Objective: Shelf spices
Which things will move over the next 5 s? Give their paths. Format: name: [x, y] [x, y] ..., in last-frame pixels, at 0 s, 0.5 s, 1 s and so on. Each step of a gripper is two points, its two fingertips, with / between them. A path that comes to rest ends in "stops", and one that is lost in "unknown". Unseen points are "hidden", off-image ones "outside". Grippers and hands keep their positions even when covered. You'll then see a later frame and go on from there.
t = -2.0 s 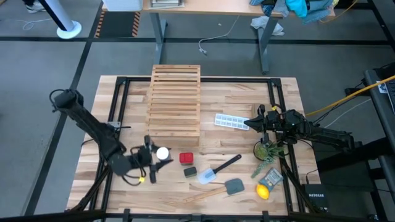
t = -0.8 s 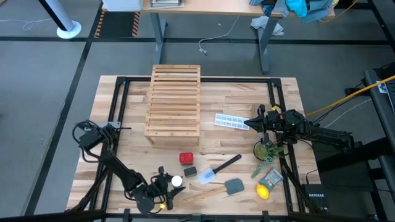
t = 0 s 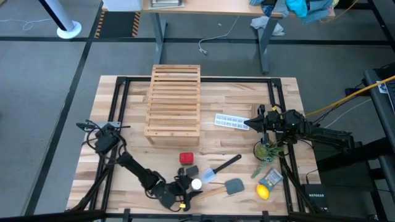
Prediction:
robot's left gripper: [201, 182]/[202, 190] [204, 182]/[205, 190] [200, 182]/[202, 194] [199, 184]/[201, 197] [193, 183]/[196, 197] [168, 174]/[173, 189] [144, 144]/[149, 159] [141, 134]/[146, 148] [139, 126]/[144, 139] [138, 121]/[142, 133] [141, 129]/[146, 141]
robot's right gripper: [244, 123]/[244, 122] [244, 123]/[244, 122] [244, 123]/[244, 122] [244, 123]/[244, 122] [244, 123]/[244, 122] [245, 122]/[245, 121] [246, 128]/[246, 128] [256, 131]/[255, 130] [253, 131]/[249, 121] [232, 140]/[228, 131] [218, 164]/[214, 156]

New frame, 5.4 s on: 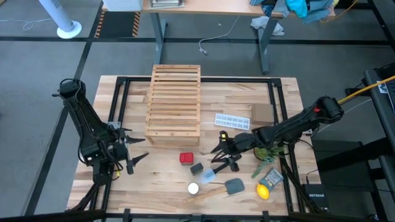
dark green spice tin: [196, 169] [196, 169] [196, 169] [196, 169] [195, 168] [192, 166] [187, 130] [188, 93] [188, 87] stops
robot's right gripper: [213, 161]/[211, 153] [208, 168]/[206, 160] [201, 170]/[199, 162] [196, 173]/[193, 164] [197, 176]/[195, 171] [195, 172]/[193, 166] [191, 133]/[190, 126] [193, 90]/[192, 85] [189, 84]/[189, 79] [188, 88]/[187, 84] [187, 91]/[188, 78]

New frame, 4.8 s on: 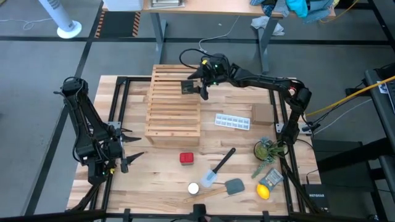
red-lidded spice container: [186, 158] [186, 158] [186, 158] [186, 158] [186, 158] [186, 159] [184, 160] [184, 161] [183, 163] [183, 166] [184, 129]
robot's left gripper: [141, 139]/[144, 153] [141, 139]/[144, 153] [142, 140]/[144, 153] [142, 140]/[144, 154] [145, 149]/[147, 162] [146, 152]/[149, 164] stops
robot's right gripper: [187, 90]/[188, 79] [185, 87]/[185, 75] [190, 90]/[188, 77] [203, 142]/[200, 128] [202, 169]/[199, 155] [194, 163]/[192, 152] [187, 165]/[186, 153] [188, 166]/[186, 156] [187, 166]/[186, 158] [187, 170]/[186, 161] [186, 133]/[187, 124]

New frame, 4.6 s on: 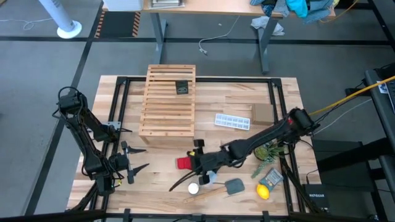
red-lidded spice container: [183, 163] [185, 121] [185, 111] [185, 101] [184, 100] stops
robot's right gripper: [186, 166]/[186, 158] [186, 124]/[187, 115] [188, 105]/[188, 97] [185, 107]/[185, 99] [185, 105]/[186, 96] [185, 105]/[186, 96] [184, 104]/[185, 94] [184, 102]/[186, 92] [184, 103]/[186, 92] [184, 100]/[187, 89] [189, 123]/[189, 110]

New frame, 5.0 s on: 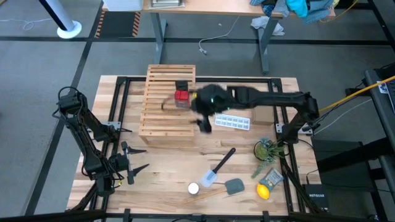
robot's left gripper: [146, 152]/[149, 165] [148, 162]/[149, 176] [161, 177]/[160, 191] [176, 181]/[176, 195] [179, 182]/[178, 196] [182, 180]/[182, 194] [190, 183]/[190, 196] [195, 178]/[195, 191] [195, 177]/[196, 190] [196, 179]/[196, 193] [187, 177]/[188, 191]
robot's right gripper: [189, 123]/[189, 110] [214, 174]/[212, 160] [212, 188]/[211, 174] [205, 188]/[205, 176] [201, 193]/[200, 181] [199, 195]/[198, 182] [197, 195]/[196, 183] [197, 194]/[196, 182] [196, 194]/[195, 182] [191, 197]/[190, 188] [191, 197]/[190, 188]

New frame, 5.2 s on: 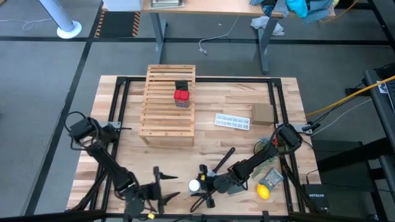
white-capped spice jar: [194, 187] [189, 168] [179, 128] [179, 116] [178, 117] [178, 116] [178, 121] [179, 164] [181, 192] [181, 202] [181, 202]
robot's left gripper: [179, 177]/[181, 191] [165, 176]/[169, 189] [164, 173]/[167, 186] [164, 173]/[167, 186] [164, 174]/[168, 186] [164, 175]/[168, 187] [161, 175]/[165, 188] [158, 172]/[162, 186] [159, 172]/[162, 186] [160, 175]/[163, 190] [165, 186]/[167, 199]
robot's right gripper: [190, 194]/[189, 185] [182, 171]/[182, 161] [174, 134]/[174, 125] [175, 124]/[176, 115] [175, 124]/[176, 113] [175, 123]/[177, 109] [185, 129]/[185, 113] [207, 130]/[206, 112] [208, 135]/[206, 118] [207, 149]/[204, 134] [212, 194]/[206, 181]

